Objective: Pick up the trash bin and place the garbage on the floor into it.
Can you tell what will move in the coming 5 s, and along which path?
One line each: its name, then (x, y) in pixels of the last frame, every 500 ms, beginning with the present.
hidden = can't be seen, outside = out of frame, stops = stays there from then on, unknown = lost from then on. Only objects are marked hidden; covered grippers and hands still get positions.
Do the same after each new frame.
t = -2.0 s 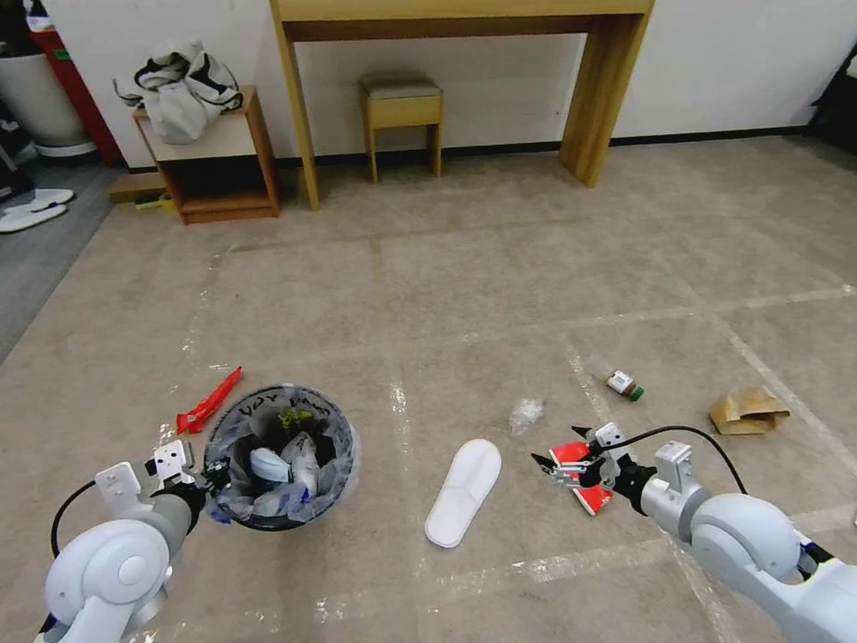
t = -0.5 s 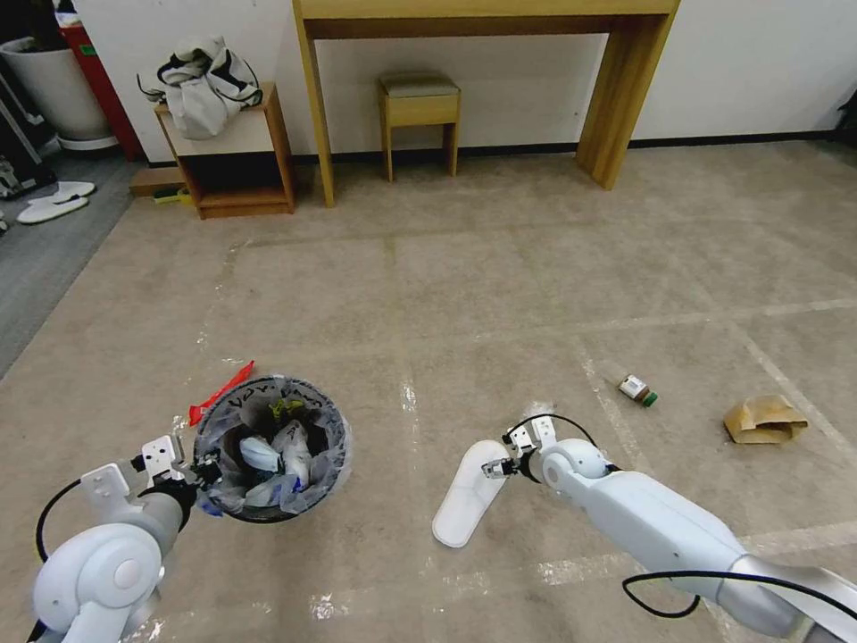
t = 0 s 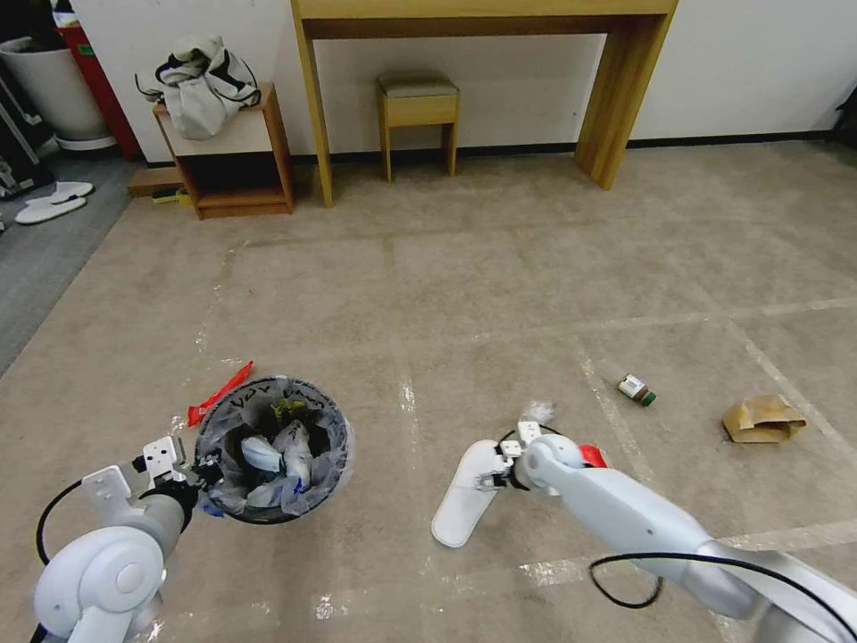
trash bin with plastic liner: (273, 449) (268, 448) (262, 446) (262, 446) (263, 446) (265, 446) (272, 441) (304, 427) (361, 426) (414, 454) (445, 471)
white slipper: (470, 493) (461, 492) (453, 492) (451, 485) (450, 479) (451, 477) (452, 444) (490, 355) (520, 263) (506, 242) (446, 323)
robot's left gripper: (215, 456) (204, 454) (201, 452) (204, 454) (205, 454) (208, 452) (208, 446) (253, 428) (307, 423) (359, 455) (386, 471)
robot's right gripper: (499, 481) (460, 464) (461, 468) (462, 469) (460, 471) (457, 460) (458, 420) (508, 332) (556, 234) (532, 242) (469, 322)

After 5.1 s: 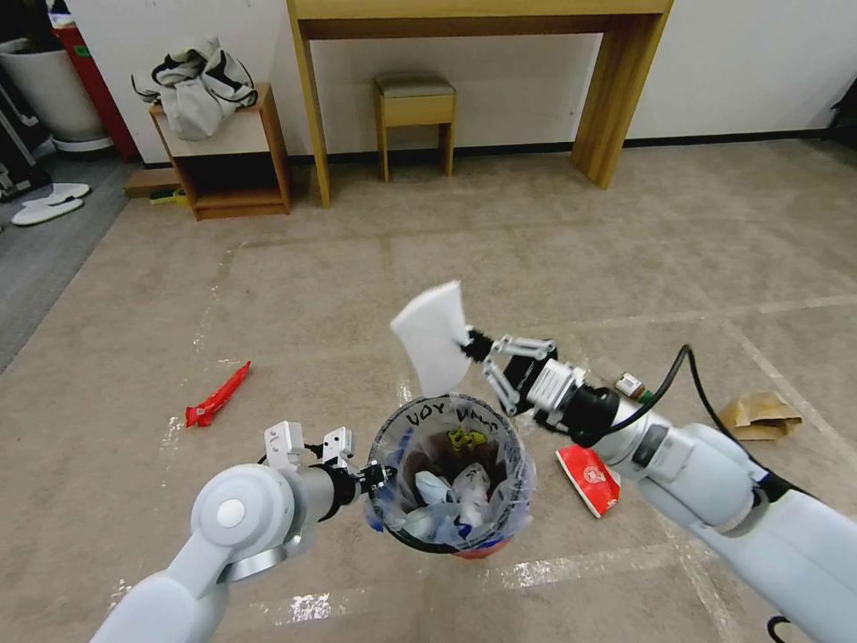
trash bin with plastic liner: (451, 474) (442, 479) (437, 479) (433, 475) (429, 471) (426, 469) (425, 470) (423, 471) (424, 469) stops
white slipper: (434, 339) (412, 381) (418, 366) (419, 362) (417, 364) (414, 364) (409, 376) (404, 389) (409, 410) (416, 433) (408, 435)
robot's left gripper: (389, 475) (378, 480) (371, 485) (372, 476) stops
robot's right gripper: (458, 340) (432, 383) (445, 352) (438, 387) (437, 379) (449, 349) (438, 368) (431, 394) (430, 412) (440, 431) (445, 430)

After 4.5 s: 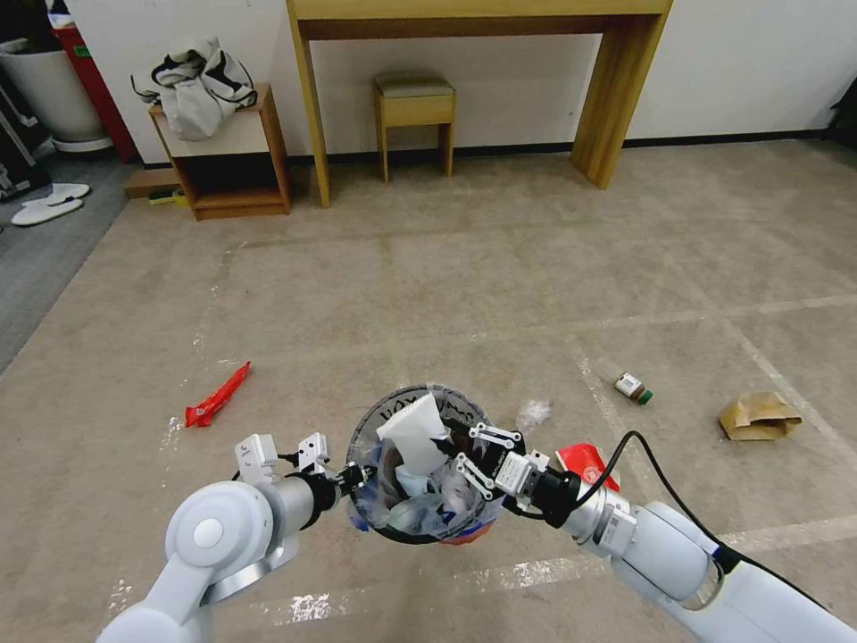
trash bin with plastic liner: (424, 465) (424, 463) (424, 462) (414, 460) (396, 460) (385, 454) (380, 442) (377, 444) (378, 458) (373, 465) (375, 468)
white slipper: (416, 433) (408, 435) (400, 438) (386, 440) (368, 440) (355, 435) (349, 425) (346, 428) (349, 443) (346, 451) (349, 453)
robot's left gripper: (369, 474) (370, 476) (371, 473) (366, 472) (349, 470) (324, 464) (323, 455) (322, 457) (318, 471) (314, 477) (315, 481)
robot's right gripper: (440, 431) (445, 430) (449, 425) (456, 410) (542, 335) (597, 330) (596, 401) (622, 448) (614, 471) (612, 481) (614, 481)

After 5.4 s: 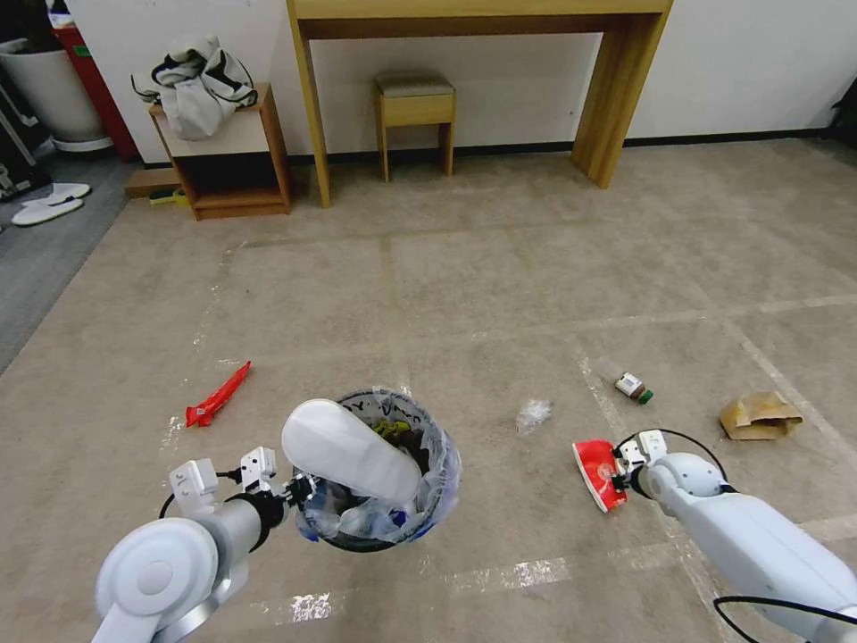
trash bin with plastic liner: (378, 469) (382, 468) (394, 479) (406, 491) (402, 489) (395, 485) (391, 478) (388, 472) (393, 470) (399, 472) (400, 474)
white slipper: (351, 453) (356, 450) (370, 460) (383, 471) (382, 469) (376, 463) (373, 461) (371, 457) (374, 455) (384, 459) (384, 461)
red paper carton: (600, 473) (613, 370) (513, 348) (414, 326) (403, 361) (415, 410) (400, 431) (387, 451) (392, 468) (418, 501) (414, 492)
robot's left gripper: (318, 478) (321, 473) (333, 482) (343, 491) (338, 489) (335, 485) (334, 479) (331, 475) (335, 474) (341, 478) (342, 479)
robot's right gripper: (619, 474) (633, 381) (545, 259) (432, 322) (431, 405) (439, 421) (420, 436) (414, 462) (418, 466) (417, 461) (424, 449)

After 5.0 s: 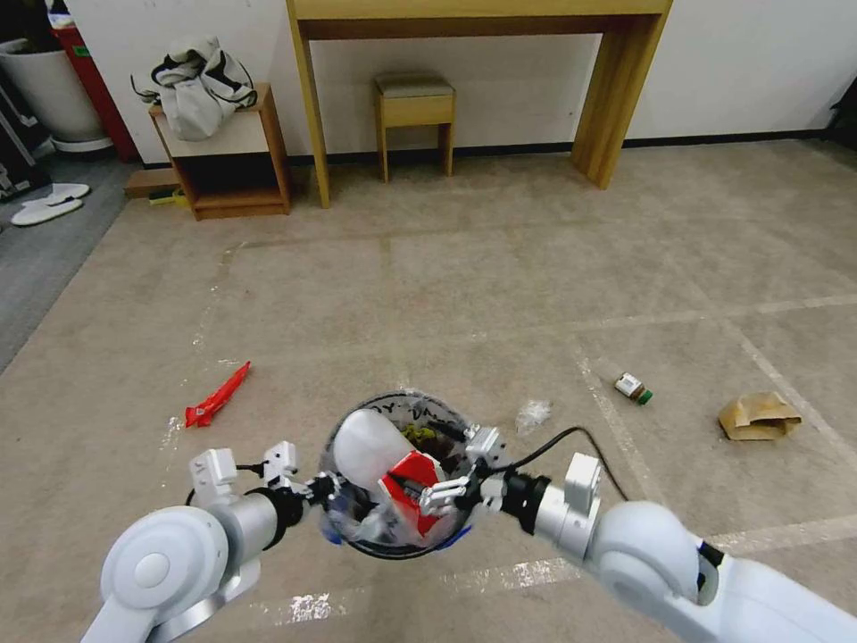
trash bin with plastic liner: (400, 474) (384, 465) (355, 457) (322, 436) (311, 417) (315, 427) (321, 435) (323, 439) (330, 440) (345, 440) (383, 453)
white slipper: (384, 461) (367, 454) (337, 447) (304, 428) (291, 409) (297, 419) (303, 429) (304, 430) (311, 431) (327, 431) (364, 440)
red paper carton: (414, 492) (398, 482) (369, 473) (339, 451) (328, 429) (332, 439) (337, 447) (340, 451) (348, 451) (362, 452) (397, 468)
crumpled clear plastic: (533, 415) (533, 415) (533, 415) (533, 415) (533, 415) (533, 415) (524, 414) (520, 422) (527, 415) (540, 379) (581, 296)
robot's left gripper: (342, 479) (326, 476) (301, 472) (262, 447) (253, 434) (259, 443) (265, 452) (266, 454) (273, 455) (286, 451) (317, 454)
robot's right gripper: (424, 449) (448, 368) (452, 340) (500, 334) (540, 371) (562, 399) (536, 414) (533, 423) (539, 422) (561, 403) (588, 302)

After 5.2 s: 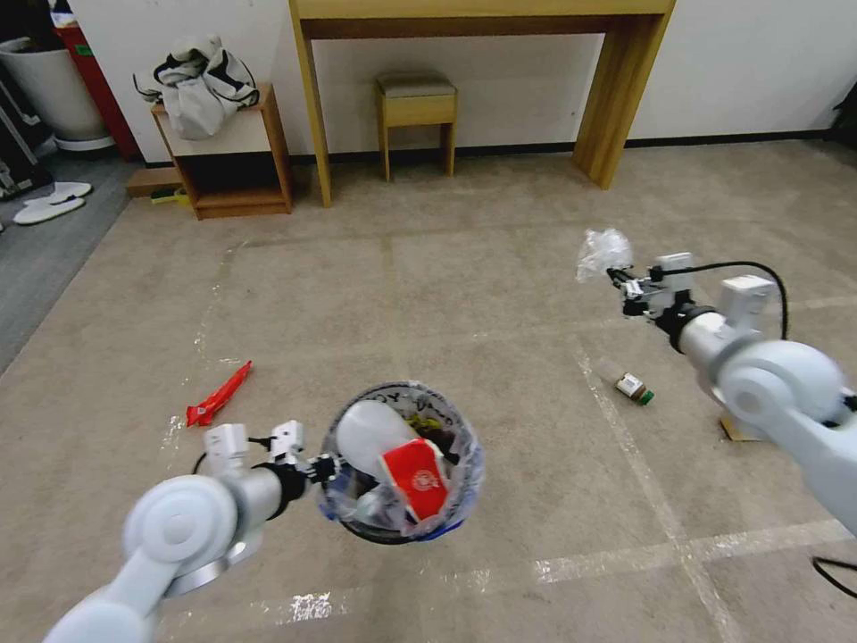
trash bin with plastic liner: (403, 462) (427, 470) (435, 483) (426, 483) (418, 476) (412, 469) (414, 468) (410, 460) (407, 454) (405, 458) (403, 468)
white slipper: (384, 447) (408, 455) (415, 466) (404, 466) (398, 458) (394, 453) (395, 453) (390, 448) (385, 445) (384, 448) (382, 457)
red paper carton: (416, 478) (437, 488) (446, 501) (439, 503) (431, 494) (427, 489) (431, 489) (428, 481) (425, 474) (423, 475) (420, 485)
crumpled clear plastic: (603, 254) (495, 303) (432, 372) (417, 421) (416, 435) (420, 427) (433, 431) (429, 445) (425, 459) (418, 475) (415, 484)
robot's left gripper: (341, 460) (377, 462) (373, 480) (366, 481) (360, 472) (356, 466) (356, 464) (351, 462) (345, 461) (344, 465) (341, 475)
robot's right gripper: (616, 274) (516, 307) (446, 402) (436, 442) (438, 452) (443, 451) (446, 453) (452, 445) (460, 435) (468, 418) (516, 355)

